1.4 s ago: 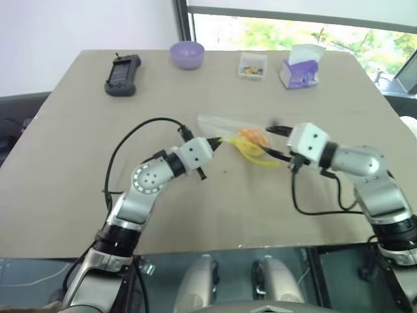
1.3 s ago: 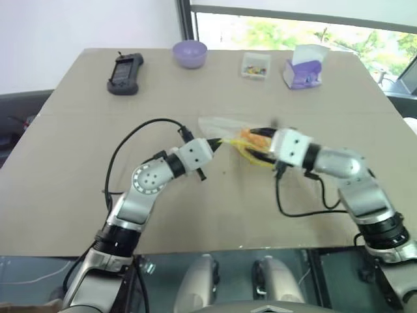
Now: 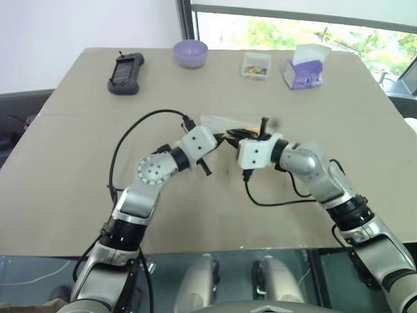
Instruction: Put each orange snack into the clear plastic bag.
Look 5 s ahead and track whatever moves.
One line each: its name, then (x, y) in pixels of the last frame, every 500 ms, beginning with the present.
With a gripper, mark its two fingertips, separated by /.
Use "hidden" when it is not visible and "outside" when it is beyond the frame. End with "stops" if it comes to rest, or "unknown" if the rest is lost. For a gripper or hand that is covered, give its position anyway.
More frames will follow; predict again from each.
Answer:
clear plastic bag with yellow zipper: (240, 136) (240, 136) (240, 134) (239, 136) (236, 138) (233, 138) (233, 139) (233, 139) (242, 121) (248, 102) (244, 149)
round orange snack bun: (255, 140) (255, 140) (255, 139) (253, 140) (251, 141) (250, 141) (249, 141) (249, 140) (258, 123) (266, 103) (259, 150)
left gripper: (225, 134)/(225, 137) (224, 133)/(225, 136) (225, 132)/(225, 135) (225, 135)/(226, 138) (223, 139)/(224, 143) (219, 142)/(220, 145) (215, 143)/(217, 147) (213, 144)/(214, 148) (216, 110)/(218, 113) (216, 84)/(219, 87) (211, 155)/(216, 166)
right gripper: (226, 131)/(225, 138) (225, 128)/(225, 137) (225, 131)/(225, 134) (227, 134)/(227, 138) (230, 139)/(230, 142) (241, 141)/(241, 144) (259, 144)/(259, 147) (271, 146)/(271, 149) (287, 103)/(285, 106) (291, 80)/(289, 83) (281, 158)/(280, 166)

